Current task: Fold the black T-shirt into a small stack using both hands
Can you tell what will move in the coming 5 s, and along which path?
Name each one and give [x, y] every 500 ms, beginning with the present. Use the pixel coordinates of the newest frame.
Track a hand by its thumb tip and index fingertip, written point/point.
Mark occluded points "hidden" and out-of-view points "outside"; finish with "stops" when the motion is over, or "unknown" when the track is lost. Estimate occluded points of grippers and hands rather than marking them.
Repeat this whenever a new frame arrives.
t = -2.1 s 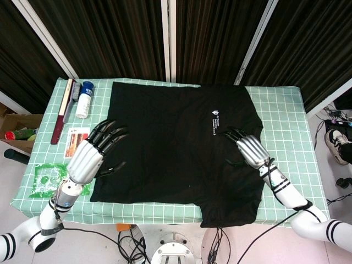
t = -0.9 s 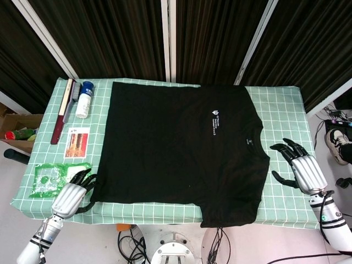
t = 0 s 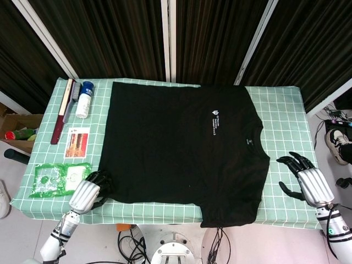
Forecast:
black T-shirt: [185, 148] [185, 148] [185, 148] [187, 151] [188, 157] [188, 154] [188, 146] [187, 141] [186, 138] stops
left hand: [106, 199]/[111, 185] [109, 195]/[113, 185] [109, 194]/[113, 185] [97, 198]/[99, 188] [87, 204]/[89, 193] [89, 186]/[90, 178] [96, 150]/[98, 142] [103, 124]/[105, 116] [105, 115]/[107, 108] [106, 114]/[108, 107] [101, 116]/[102, 86]
right hand: [280, 183]/[277, 160] [277, 206]/[271, 185] [257, 202]/[254, 186] [267, 207]/[262, 191] [280, 212]/[275, 197] [282, 194]/[278, 184] [276, 161]/[272, 149] [266, 140]/[262, 129] [259, 134]/[255, 122] [256, 132]/[251, 120] [252, 125]/[247, 112]

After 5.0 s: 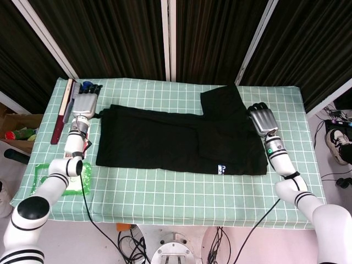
black T-shirt: [184, 137] [184, 137] [184, 137] [184, 137] [184, 137] [184, 137] [186, 140] [188, 150] [188, 163] stops
left hand: [101, 116]/[102, 86] [100, 144]/[102, 120] [98, 165]/[102, 146] [106, 167]/[109, 147] [108, 164]/[111, 149] [109, 162]/[112, 151] [107, 166]/[110, 155] [105, 178]/[108, 166] [100, 191]/[103, 175] [95, 180]/[96, 153] [90, 175]/[90, 148]
right hand: [252, 125]/[247, 112] [249, 121]/[241, 91] [262, 133]/[254, 97] [270, 148]/[265, 112] [265, 166]/[260, 136] [263, 178]/[258, 159] [264, 174]/[261, 161] [273, 184]/[269, 171] [277, 193]/[273, 176] [273, 168]/[266, 141] [236, 126]/[230, 114]

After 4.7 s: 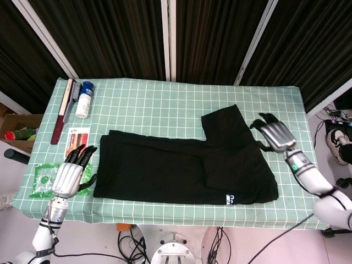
left hand: [96, 175]/[97, 148] [87, 175]/[85, 148] [84, 176]/[81, 148] [83, 176]/[79, 149] [84, 178]/[81, 151] [86, 180]/[82, 153] [86, 181]/[83, 154] [85, 181]/[81, 153] [84, 180]/[80, 153] [84, 180]/[80, 153] [87, 181]/[83, 154]
right hand: [257, 142]/[250, 127] [221, 114]/[217, 105] [220, 115]/[216, 107] [217, 120]/[214, 113] [219, 137]/[215, 130] [225, 161]/[221, 150] [232, 165]/[226, 149] [230, 152]/[224, 138] [224, 146]/[219, 136] [225, 149]/[221, 140] [245, 155]/[241, 147]

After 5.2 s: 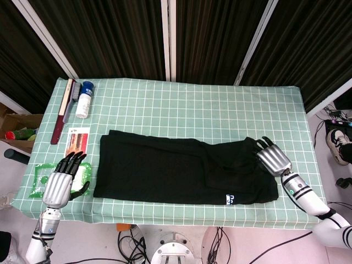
black T-shirt: [184, 170] [184, 170] [184, 170] [184, 171] [184, 171] [184, 172] [184, 172] [184, 172] [184, 172] [181, 170] [161, 165]
left hand: [89, 182]/[86, 155] [89, 182]/[87, 155] [88, 180]/[86, 153] [87, 180]/[85, 153] [88, 176]/[90, 150] [88, 164]/[94, 143] [97, 164]/[107, 140] [104, 167]/[116, 143] [107, 169]/[117, 148] [103, 166]/[113, 146] [83, 154]/[90, 135]
right hand: [256, 160]/[253, 150] [251, 170]/[246, 157] [262, 170]/[251, 150] [250, 187]/[238, 171] [254, 181]/[241, 162] [266, 157]/[254, 135] [267, 154]/[256, 131] [268, 156]/[258, 133] [270, 158]/[260, 134] stops

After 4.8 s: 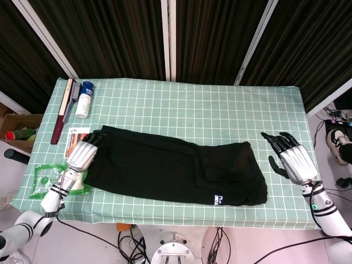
black T-shirt: [175, 168] [140, 160] [141, 158] [163, 160] [167, 161] stops
left hand: [97, 160]/[106, 141] [63, 145]/[67, 125] [84, 138]/[90, 122] [153, 147]/[159, 134] [193, 153]/[196, 143] [205, 160]/[208, 152] [144, 159]/[149, 139] [111, 166]/[113, 141] [103, 169]/[103, 144] [100, 169]/[99, 144] [99, 168]/[98, 144]
right hand: [270, 157]/[261, 133] [271, 156]/[263, 132] [278, 155]/[271, 131] [287, 154]/[282, 129] [290, 154]/[285, 129] [288, 157]/[283, 132] [247, 164]/[238, 146] [207, 162]/[198, 152] [187, 159]/[180, 153] [182, 158]/[175, 154] [185, 155]/[178, 150]

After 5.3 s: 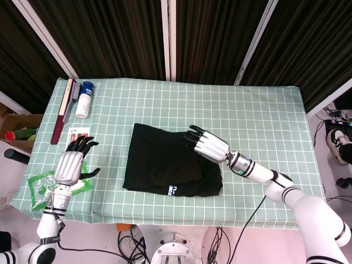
black T-shirt: [172, 162] [175, 162] [177, 162] stops
left hand: [99, 168]/[98, 144] [102, 170]/[102, 144] [103, 171]/[103, 145] [103, 172]/[103, 146] [102, 173]/[101, 148] [101, 173]/[101, 148] [102, 174]/[101, 148] [103, 174]/[102, 148] [104, 174]/[104, 148] [102, 174]/[102, 148] [102, 174]/[101, 148]
right hand: [193, 150]/[186, 145] [204, 155]/[197, 149] [208, 158]/[200, 150] [217, 177]/[207, 168] [209, 183]/[201, 177] [205, 180]/[196, 174] [215, 184]/[204, 175] [224, 194]/[203, 177] [235, 180]/[217, 163] [222, 170]/[211, 158] [215, 168]/[206, 160]

